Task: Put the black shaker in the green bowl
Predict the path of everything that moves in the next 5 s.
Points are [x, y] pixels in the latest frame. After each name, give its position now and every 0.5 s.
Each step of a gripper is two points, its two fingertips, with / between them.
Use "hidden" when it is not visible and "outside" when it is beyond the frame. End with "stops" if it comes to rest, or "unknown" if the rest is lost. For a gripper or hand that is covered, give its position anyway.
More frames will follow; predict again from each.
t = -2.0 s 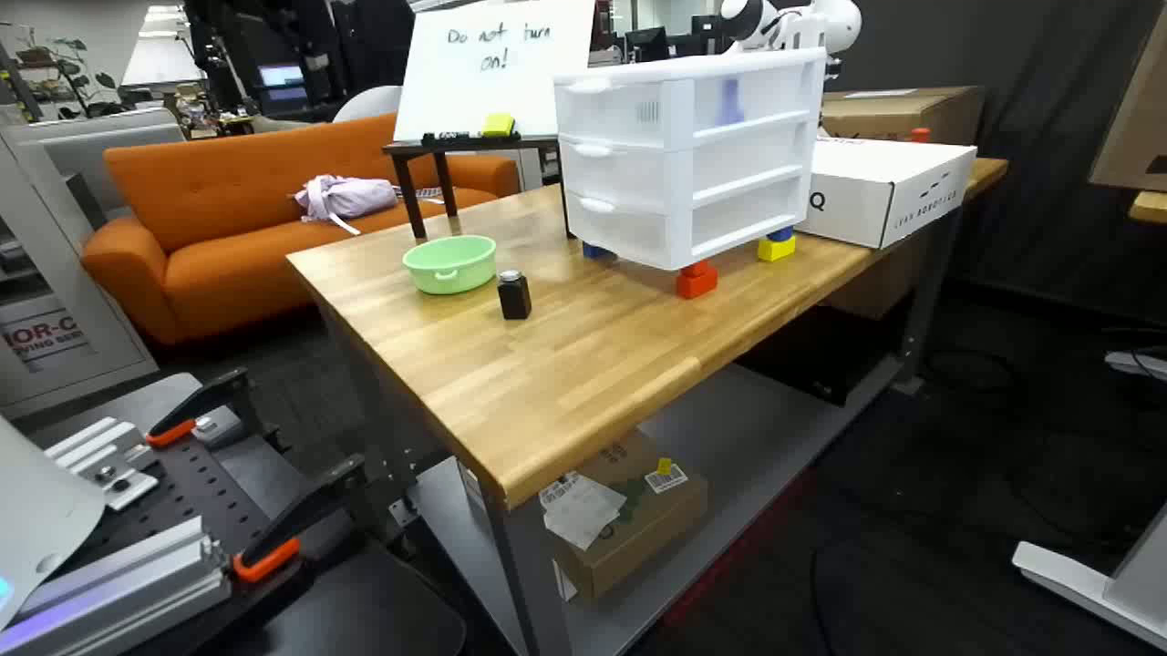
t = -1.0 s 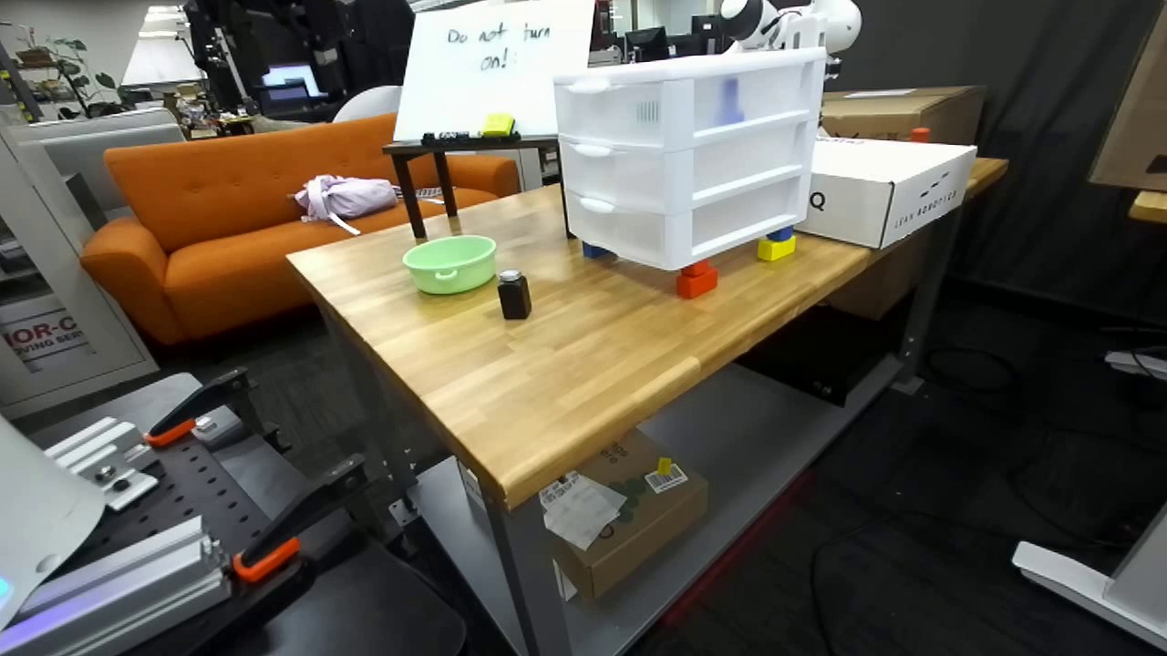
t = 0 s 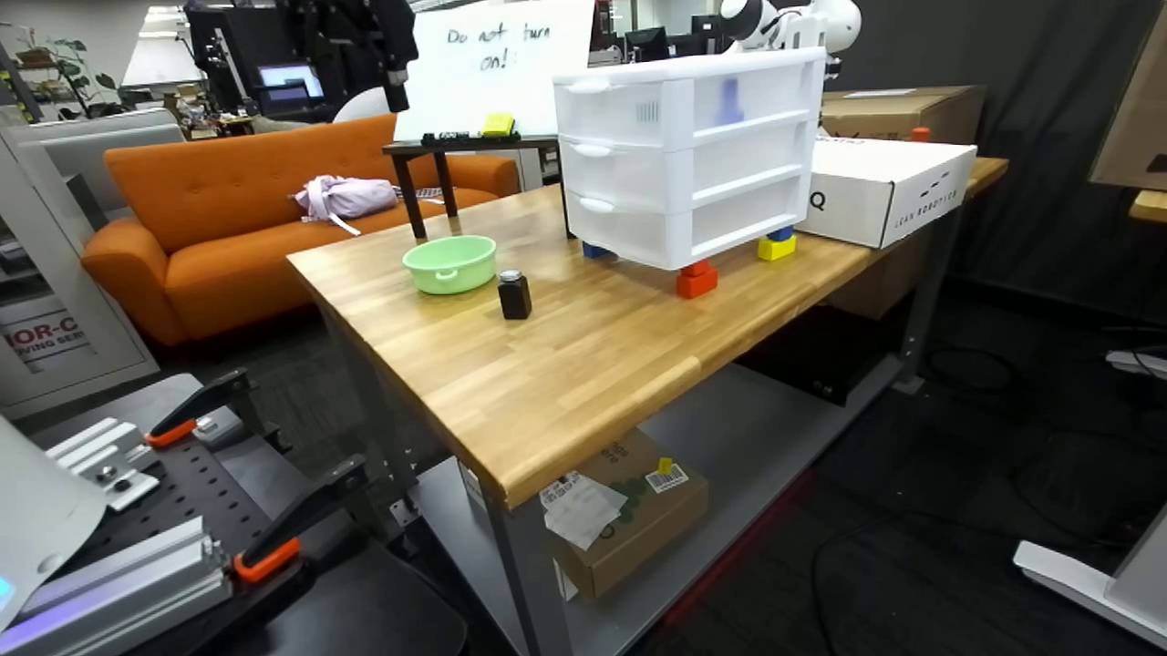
gripper: [400, 109]/[340, 103] [431, 133]/[376, 127] [437, 124]/[384, 116] [436, 125]/[382, 117] [438, 143]/[386, 136] [467, 150]/[417, 141] [490, 169]/[442, 153] [507, 186]/[462, 172] [508, 186]/[463, 172] [509, 197]/[465, 183] [521, 220]/[478, 204]

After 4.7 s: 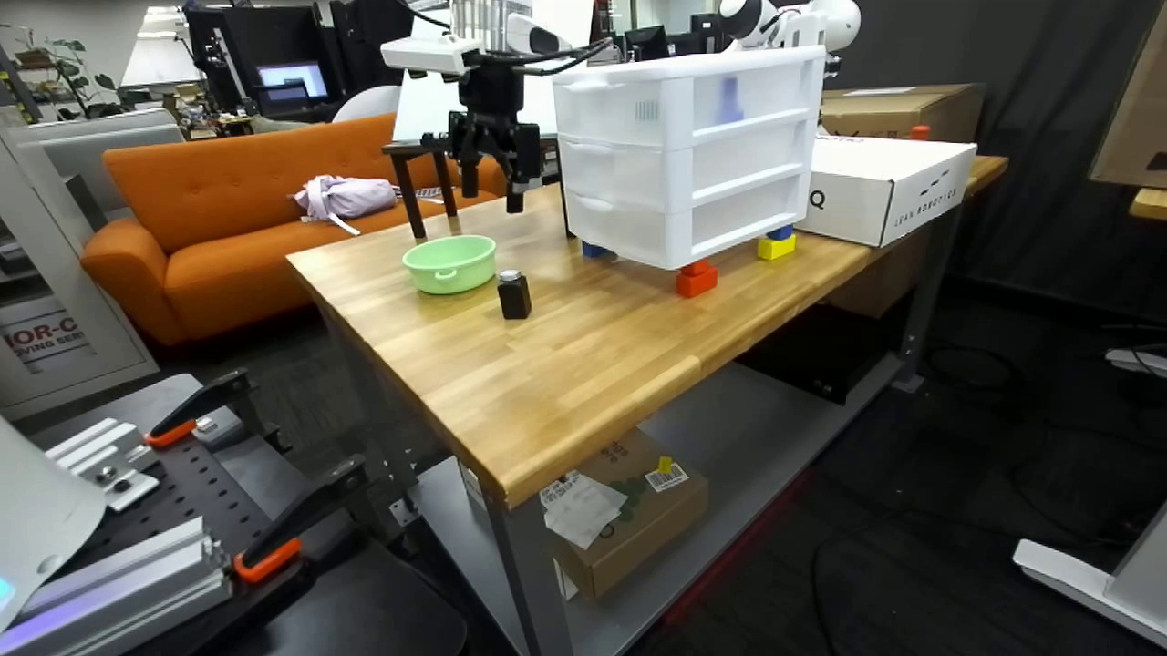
gripper: [515, 212]/[472, 198] [526, 222]/[482, 204] [529, 215]/[484, 198] [533, 223]/[490, 206] [534, 270]/[493, 249] [535, 302]/[496, 280] [538, 302]/[498, 282] [533, 302]/[499, 285] [525, 302]/[504, 291] [522, 301]/[501, 290] [514, 301]/[493, 290]

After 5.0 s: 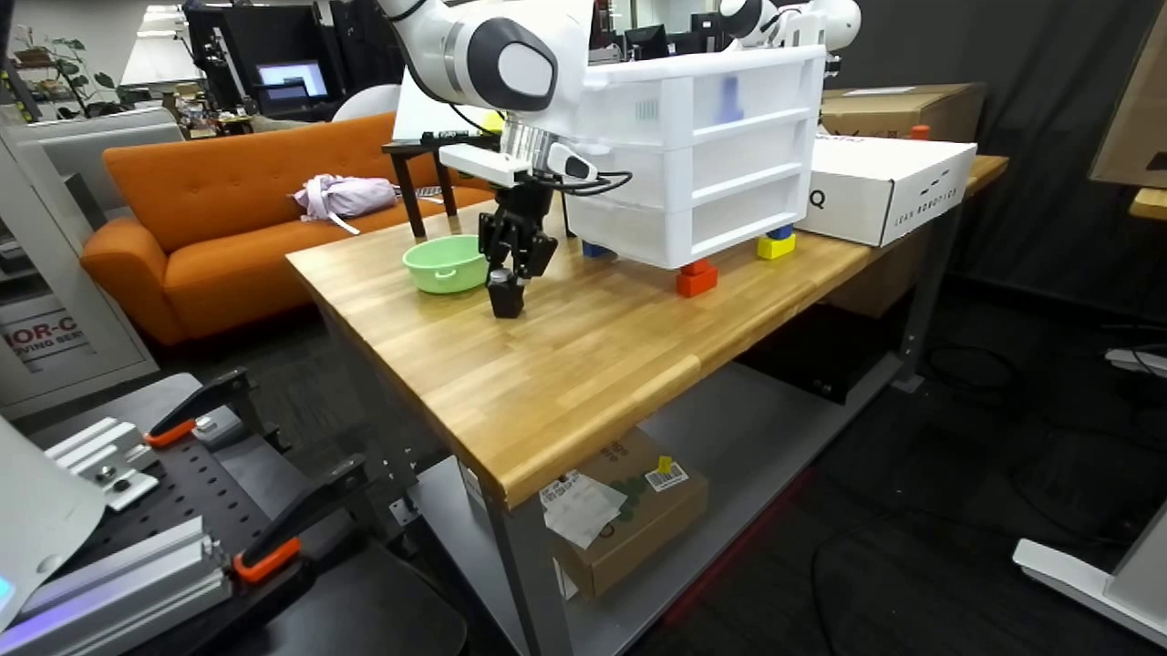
black shaker: [505, 293] [491, 284] [476, 269] [459, 249] [448, 238] [445, 235] [448, 239] [450, 242] [442, 263] stops
gripper: [514, 301]/[493, 290] [505, 296]/[483, 287] [485, 276]/[463, 268] [469, 250]/[446, 245] [457, 240]/[434, 237] [457, 234]/[433, 234] [458, 228]/[435, 229] [463, 240]/[439, 241] [452, 271]/[427, 270] [457, 268]/[421, 268] [462, 264]/[417, 264]

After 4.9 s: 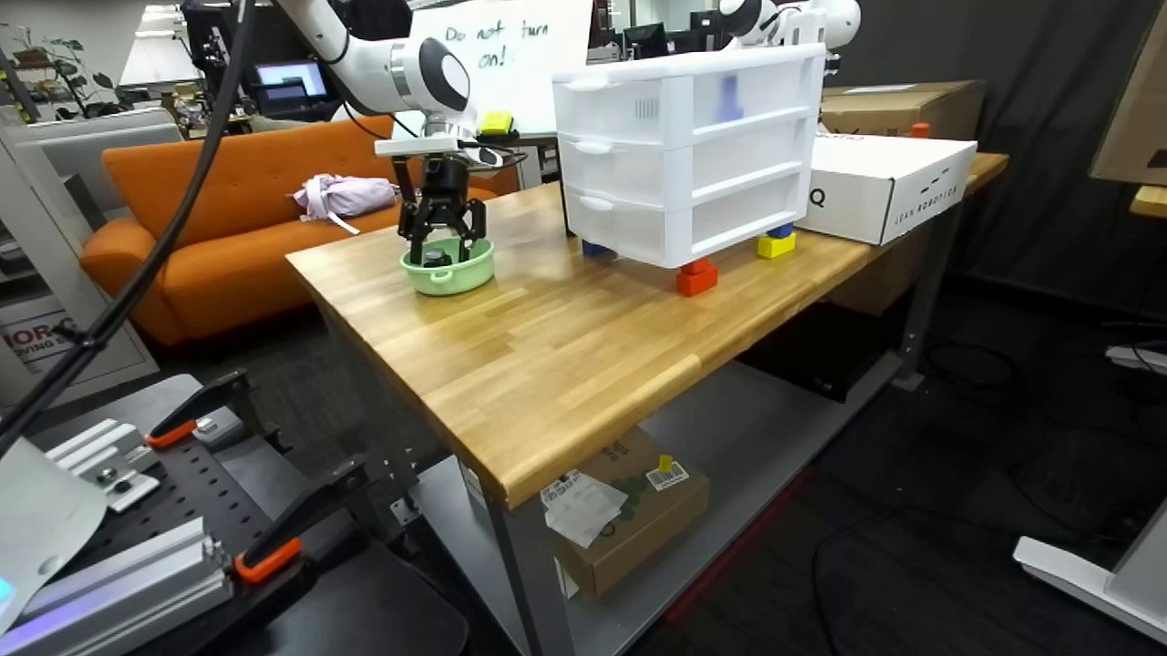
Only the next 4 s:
gripper: [462, 264]/[417, 264] [462, 264]/[415, 264] [444, 261]/[397, 261] [438, 261]/[390, 263] [432, 247]/[385, 252] [406, 259]/[361, 267] [366, 297]/[320, 302] [341, 320]/[295, 321] [332, 320]/[286, 319]

